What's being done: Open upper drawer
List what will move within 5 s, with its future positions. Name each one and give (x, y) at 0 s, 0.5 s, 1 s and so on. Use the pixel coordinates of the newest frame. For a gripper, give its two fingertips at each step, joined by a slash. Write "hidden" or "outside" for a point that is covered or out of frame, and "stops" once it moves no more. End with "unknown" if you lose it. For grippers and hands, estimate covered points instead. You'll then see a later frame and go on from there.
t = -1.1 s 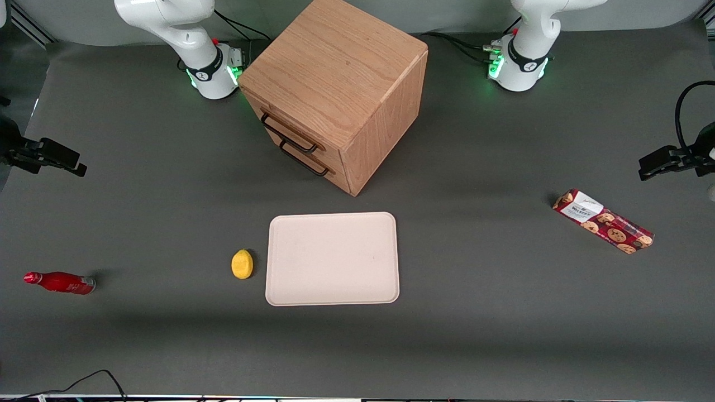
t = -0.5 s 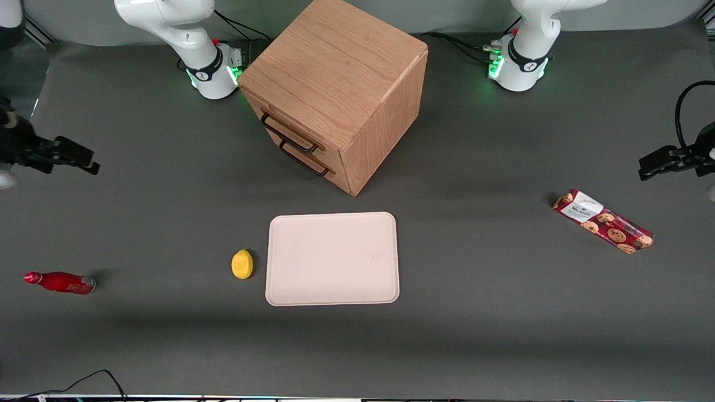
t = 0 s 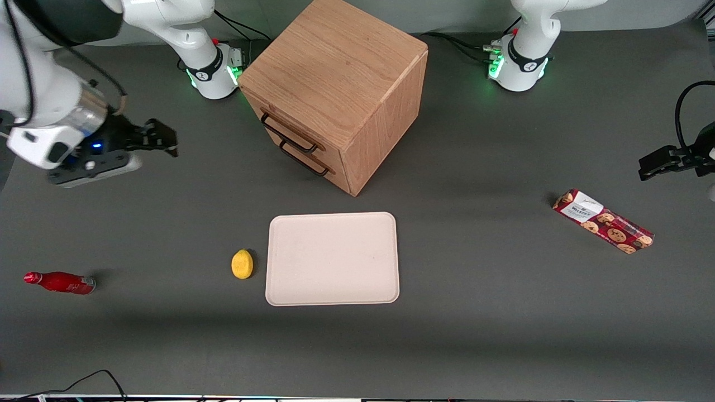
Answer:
wooden upper drawer with black handle: (325, 93) (325, 93) (325, 93) (325, 93) (325, 93) (325, 93) (325, 93) (323, 95) (320, 100) (312, 109) (304, 119)
gripper: (133, 165)/(175, 154) (209, 158)/(242, 135) (250, 154)/(280, 131) (259, 157)/(286, 135) (262, 157)/(287, 134) (265, 161)/(288, 136) (268, 165)/(290, 140) (271, 170)/(291, 143) (268, 174)/(288, 148) (258, 183)/(279, 157) (246, 193)/(267, 167)

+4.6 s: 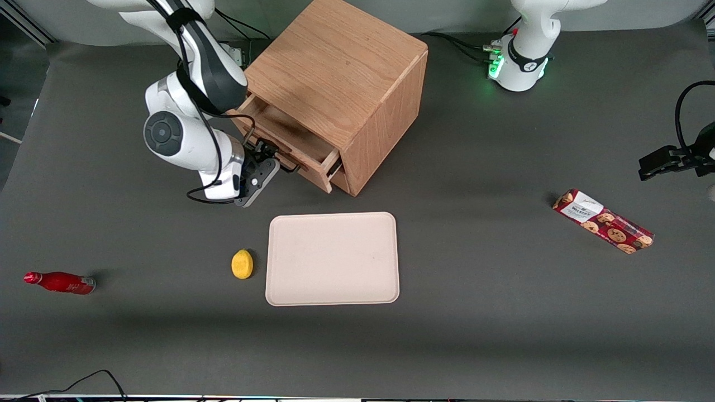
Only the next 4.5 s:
wooden upper drawer with black handle: (309, 113) (302, 122) (295, 131) (287, 141) (280, 150) (272, 160) (269, 164) stops
gripper: (255, 186)/(276, 160) (243, 195)/(265, 169) (235, 206)/(257, 180) (223, 217)/(246, 191) (216, 225)/(239, 199) (201, 234)/(225, 208) (196, 238)/(220, 212) (192, 241)/(216, 215) (191, 242)/(215, 215) (176, 235)/(202, 207)

